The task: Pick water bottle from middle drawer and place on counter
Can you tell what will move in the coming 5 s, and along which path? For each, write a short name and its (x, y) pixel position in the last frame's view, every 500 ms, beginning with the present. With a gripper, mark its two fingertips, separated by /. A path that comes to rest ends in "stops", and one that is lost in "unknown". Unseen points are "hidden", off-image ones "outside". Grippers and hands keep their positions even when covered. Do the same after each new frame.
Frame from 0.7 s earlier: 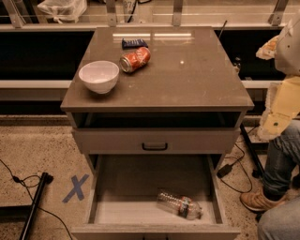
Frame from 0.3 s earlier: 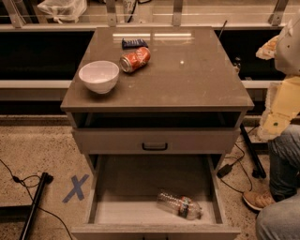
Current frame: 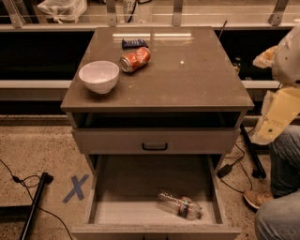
robot gripper with yellow fingers: (258, 142)/(254, 63) (249, 164)/(249, 88) (238, 185)/(239, 113) (228, 204)/(226, 138) (217, 223)/(212, 163) (209, 221)/(207, 167) (202, 220)/(201, 172) (194, 217)/(195, 176) (187, 212)/(189, 181) (182, 210)/(185, 186) (180, 210)/(183, 188)

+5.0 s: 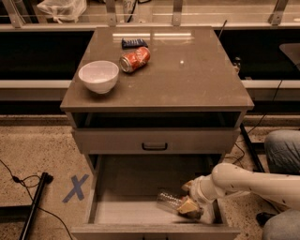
clear plastic water bottle: (180, 205) (180, 202) (181, 199) (185, 193) (194, 179) (212, 156) (228, 131) (221, 110) (213, 90) (205, 76) (198, 75)
robot gripper with yellow fingers: (180, 210)/(183, 188) (180, 209)/(183, 189) (181, 207)/(184, 189) (187, 202)/(188, 185) (201, 189)/(199, 170) (221, 166)/(217, 145) (240, 143)/(234, 119) (229, 121)/(225, 99) (218, 99)/(216, 79) (208, 84)/(207, 66) (200, 83)/(199, 65)

